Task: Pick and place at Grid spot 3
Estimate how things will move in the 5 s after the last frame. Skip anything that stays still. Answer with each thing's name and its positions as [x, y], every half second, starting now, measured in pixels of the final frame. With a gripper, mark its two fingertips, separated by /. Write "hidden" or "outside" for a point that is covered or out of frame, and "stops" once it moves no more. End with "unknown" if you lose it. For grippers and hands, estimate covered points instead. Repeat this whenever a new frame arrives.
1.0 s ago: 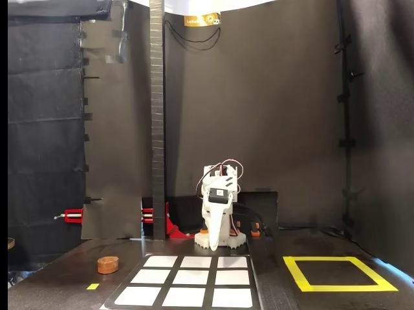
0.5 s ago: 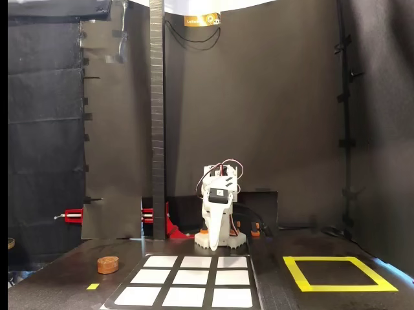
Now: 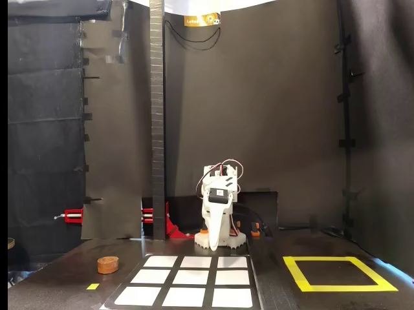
brown wooden cylinder: [108, 265] [108, 265] [108, 265] [108, 265] [108, 265] [108, 265] [108, 265] [108, 265] [109, 258] [121, 224] [158, 219]
gripper: [201, 243]/[201, 243] [196, 236]/[196, 236] [178, 229]/[178, 229] [161, 227]/[161, 227] [100, 224]/[100, 224] [95, 225]/[109, 235] [88, 251]/[106, 266] [89, 269]/[106, 286] [92, 269]/[99, 276] [106, 222]/[115, 226] [155, 229]/[158, 234]

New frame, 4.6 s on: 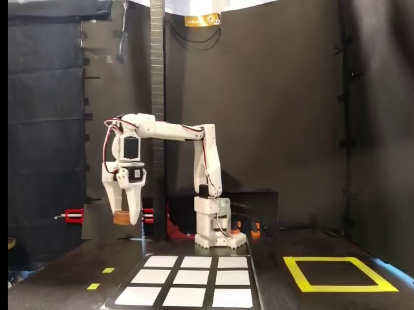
brown wooden cylinder: [124, 218] [167, 220] [180, 233] [145, 262] [134, 289] stops
gripper: [109, 223]/[117, 227] [168, 229]/[168, 235] [167, 230]/[163, 235] [126, 275]/[131, 284] [116, 301]/outside [120, 296]/outside [130, 241]/[144, 252] [183, 232]/[174, 238] [184, 235]/[180, 235] [185, 217]/[185, 217] [201, 232]/[201, 232]

